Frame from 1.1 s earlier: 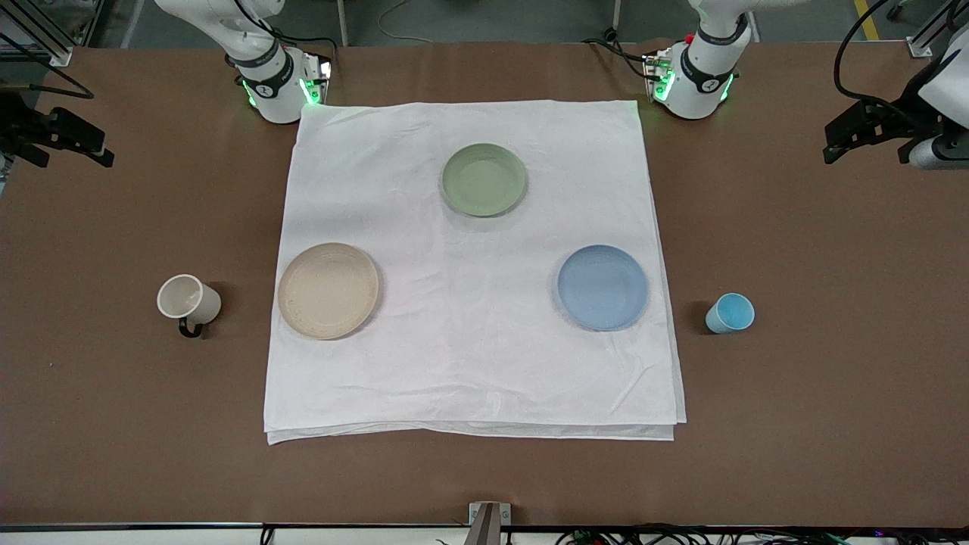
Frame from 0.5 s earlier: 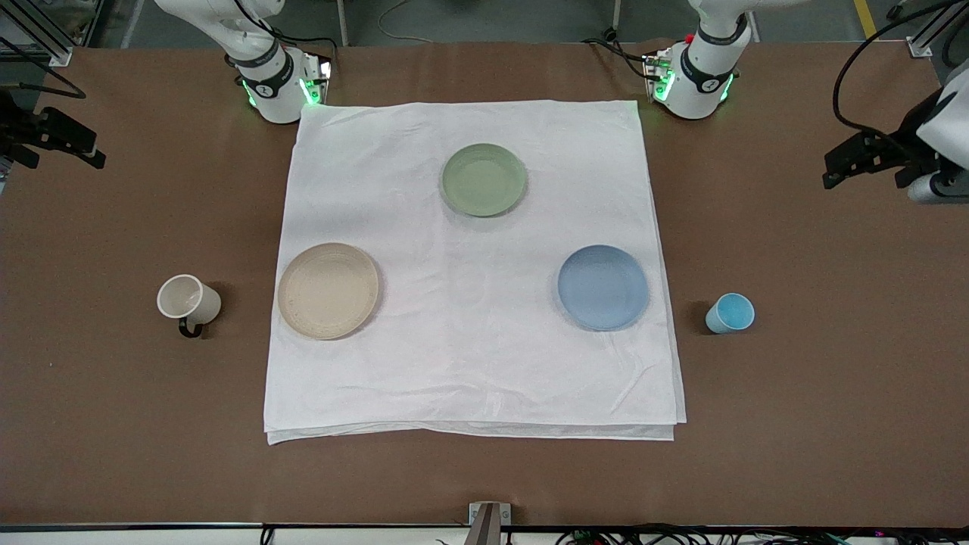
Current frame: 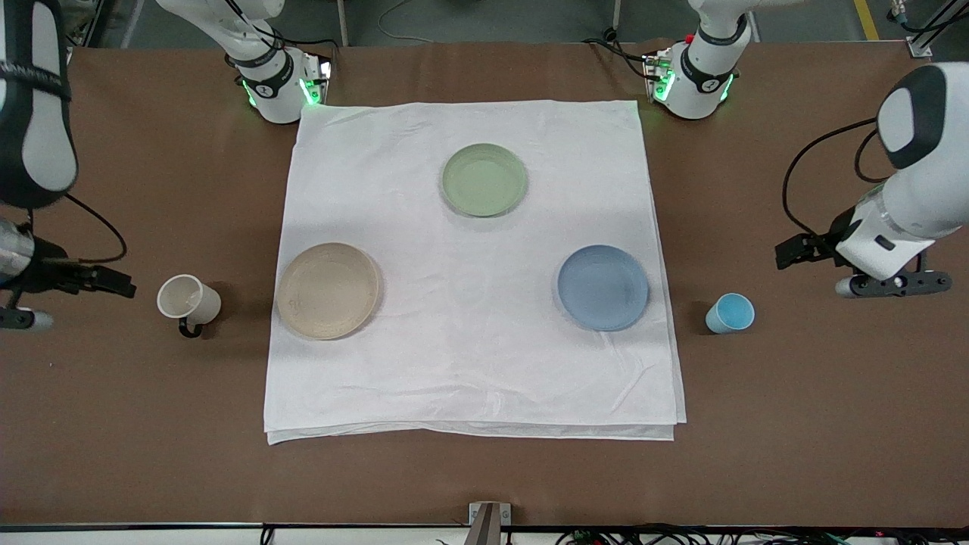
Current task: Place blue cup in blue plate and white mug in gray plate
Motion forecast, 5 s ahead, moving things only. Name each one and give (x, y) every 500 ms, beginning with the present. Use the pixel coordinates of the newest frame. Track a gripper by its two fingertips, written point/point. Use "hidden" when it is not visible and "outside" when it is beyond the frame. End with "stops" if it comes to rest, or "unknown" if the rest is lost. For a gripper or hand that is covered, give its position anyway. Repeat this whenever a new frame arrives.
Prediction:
white mug: (189, 301) (189, 301) (189, 301) (192, 297) (235, 289) (298, 280) (317, 277) stops
blue cup: (730, 313) (730, 313) (729, 313) (724, 309) (668, 285) (625, 280) (617, 283) stops
robot's left gripper: (782, 263)/(835, 261) (743, 295)/(783, 291) (729, 311)/(753, 308) (742, 315)/(743, 314) (677, 282)/(679, 281) (632, 272)/(633, 271) (625, 285)/(636, 280) (658, 286)/(704, 272) (758, 261)/(816, 245) (830, 194)/(900, 189) (836, 163)/(902, 160)
robot's right gripper: (79, 288)/(130, 291) (137, 339)/(179, 343) (170, 326)/(203, 328) (186, 321)/(194, 322) (211, 314)/(219, 315) (300, 301)/(307, 302) (301, 299)/(314, 302) (182, 286)/(229, 289) (80, 261)/(136, 259) (36, 247)/(97, 247) (37, 229)/(98, 230)

